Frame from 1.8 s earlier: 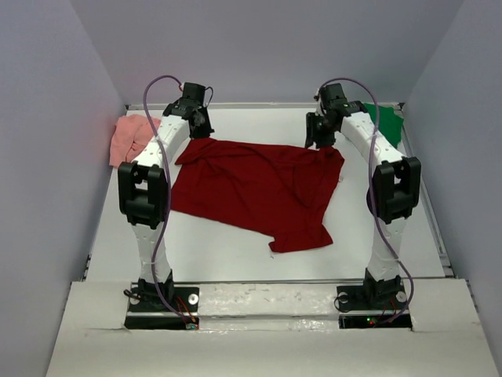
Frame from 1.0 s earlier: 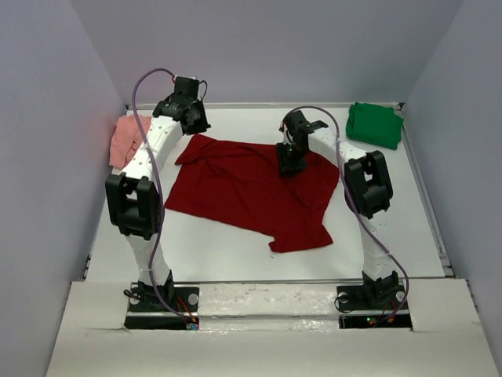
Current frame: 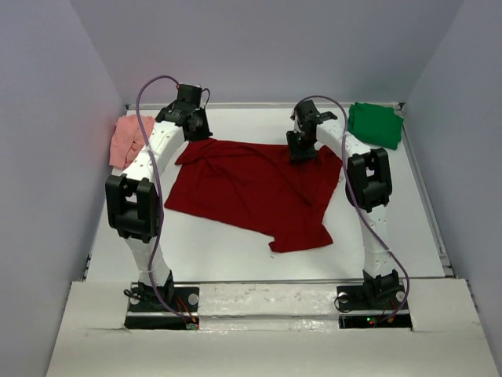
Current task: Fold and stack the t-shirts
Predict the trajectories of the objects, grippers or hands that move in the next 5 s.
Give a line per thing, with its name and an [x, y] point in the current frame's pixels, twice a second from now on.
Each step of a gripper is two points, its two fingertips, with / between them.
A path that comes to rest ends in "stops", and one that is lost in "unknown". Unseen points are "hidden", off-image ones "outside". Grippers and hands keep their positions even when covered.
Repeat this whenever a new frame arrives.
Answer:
robot's right gripper: [290, 164]/[299, 163] [288, 169]/[297, 168] [286, 170]/[295, 169] [283, 166]/[292, 164] [283, 177]/[292, 175] [283, 164]/[292, 162] [283, 168]/[292, 166] [287, 170]/[288, 170] [286, 175]/[286, 175] [285, 188]/[285, 188] [285, 192]/[295, 189]

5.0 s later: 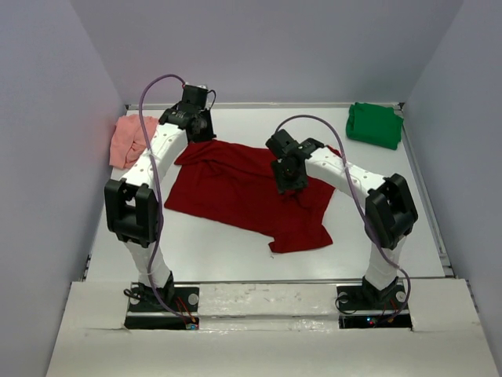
dark red t-shirt: [260, 189] [260, 189] [260, 189] [260, 189] [260, 189] [258, 189] [247, 185] [247, 185] [248, 184] [254, 183] [260, 181]
robot's left gripper: [209, 139]/[209, 138] [211, 126]/[211, 126] [196, 130]/[196, 130] [205, 133]/[205, 133] [202, 145]/[202, 145] [198, 146]/[198, 146] [184, 147]/[184, 147] [186, 147]/[186, 147] [190, 148]/[190, 148] [192, 148]/[192, 148] [194, 150]/[194, 150]
robot's right gripper: [285, 192]/[295, 189] [310, 158]/[310, 158] [315, 143]/[315, 143] [315, 144]/[315, 144] [316, 139]/[316, 139] [317, 140]/[317, 140] [316, 148]/[316, 148] [296, 154]/[296, 154] [298, 153]/[298, 153] [315, 158]/[315, 158] [327, 153]/[327, 153]

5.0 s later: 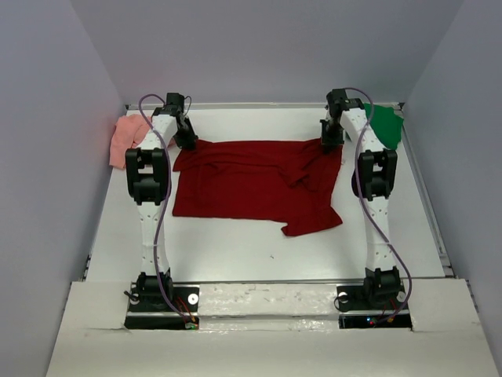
dark red t-shirt: [260, 181] [261, 182] [262, 182] [262, 182] [262, 182] [262, 182] [262, 182] [259, 179] [255, 175] stops
robot's left gripper: [194, 150]/[194, 150] [193, 152]/[196, 151] [183, 139]/[192, 136] [189, 176]/[199, 173] [186, 183]/[195, 180] [187, 184]/[195, 180] [189, 182]/[197, 178] stops
robot's right gripper: [327, 153]/[327, 153] [318, 150]/[328, 150] [324, 148]/[338, 149] [327, 195]/[344, 198] [323, 206]/[338, 214] [326, 212]/[340, 222] [323, 219]/[332, 225] [330, 216]/[330, 216] [318, 163]/[318, 163] [304, 159]/[318, 164] [315, 175]/[331, 179]

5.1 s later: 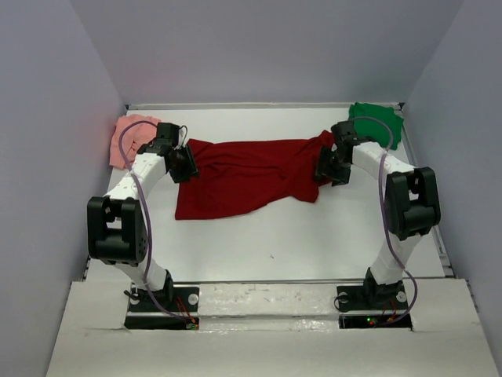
robot's left gripper: [191, 180]/[199, 176] [191, 180]/[200, 176] [191, 179]/[200, 176] [195, 192]/[205, 188] [187, 199]/[198, 194] [190, 196]/[201, 191] stops
robot's right gripper: [316, 180]/[331, 185] [321, 179]/[329, 182] [324, 176]/[325, 176] [329, 175]/[329, 175] [328, 176]/[331, 176] [325, 175]/[337, 178] [328, 170]/[336, 172] [330, 168]/[337, 170] [330, 170]/[336, 172] [332, 179]/[334, 180] [331, 179]/[335, 180]

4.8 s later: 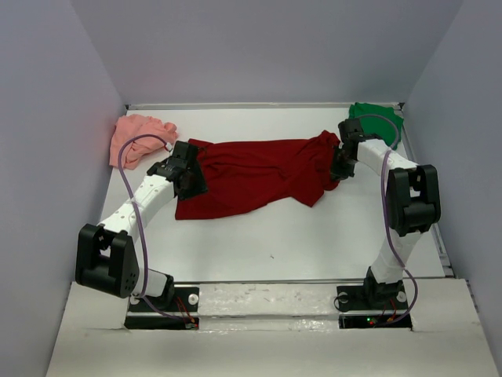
robot's left gripper: [193, 196]/[204, 192] [194, 195]/[206, 191] [195, 195]/[207, 191] [196, 195]/[207, 191] [196, 196]/[207, 192] [196, 196]/[207, 192] [196, 196]/[205, 193] [192, 210]/[204, 205] stops
robot's right gripper: [332, 179]/[334, 180] [331, 177]/[335, 179] [332, 172]/[336, 173] [332, 172]/[336, 173] [332, 174]/[336, 175] [333, 177]/[336, 177] [335, 178]/[335, 178] [336, 165]/[336, 165] [335, 167]/[335, 167] [331, 171]/[346, 174] [334, 174]/[343, 176]

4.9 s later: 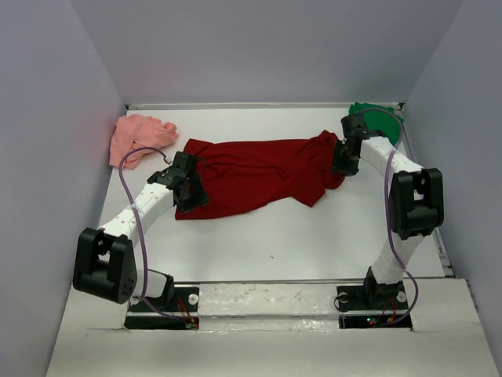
robot's left gripper: [193, 208]/[205, 204] [193, 208]/[205, 203] [194, 207]/[206, 203] [182, 212]/[194, 207] [182, 222]/[193, 219] [173, 218]/[184, 215] [179, 215]/[190, 210] [179, 216]/[189, 210] [179, 219]/[185, 216] [184, 216]/[184, 216] [185, 212]/[185, 212]
robot's right gripper: [334, 174]/[343, 176] [335, 173]/[342, 175] [337, 173]/[337, 173] [339, 168]/[339, 168] [339, 164]/[339, 164] [338, 164]/[338, 164] [336, 164]/[336, 164] [336, 165]/[336, 165] [336, 164]/[336, 164] [342, 165]/[342, 165] [355, 178]/[355, 178]

